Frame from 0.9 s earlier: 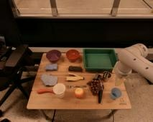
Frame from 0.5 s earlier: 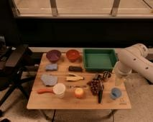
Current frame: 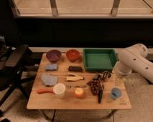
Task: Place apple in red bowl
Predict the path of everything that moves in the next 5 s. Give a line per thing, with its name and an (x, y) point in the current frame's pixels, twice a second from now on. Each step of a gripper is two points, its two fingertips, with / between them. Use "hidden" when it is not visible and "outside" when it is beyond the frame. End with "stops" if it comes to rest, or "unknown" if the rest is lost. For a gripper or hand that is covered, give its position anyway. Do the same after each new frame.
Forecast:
robot's right gripper: (117, 86)/(114, 72) (117, 86)/(114, 72) (117, 86)/(114, 72) (116, 87)/(112, 73) (101, 88)/(97, 74) (99, 89)/(96, 74) (92, 91)/(86, 77) (81, 95)/(75, 81) (80, 96)/(75, 83) (79, 98)/(74, 86) (81, 97)/(77, 86)

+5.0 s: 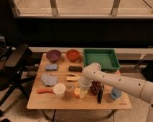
red-yellow apple: (79, 93) (80, 90) (81, 77) (82, 72) (79, 67) (75, 59) (74, 58) (71, 53) (71, 51) (72, 51) (73, 51)
robot's right gripper: (81, 97)/(77, 86) (81, 92)/(80, 89) (83, 78)/(82, 77) (83, 72)/(83, 71) (81, 66)/(80, 65) (77, 60)/(76, 59) (76, 59)/(76, 58) (73, 53)/(72, 52) (72, 51)/(72, 50) (74, 54)/(73, 46) (76, 57)/(74, 45)

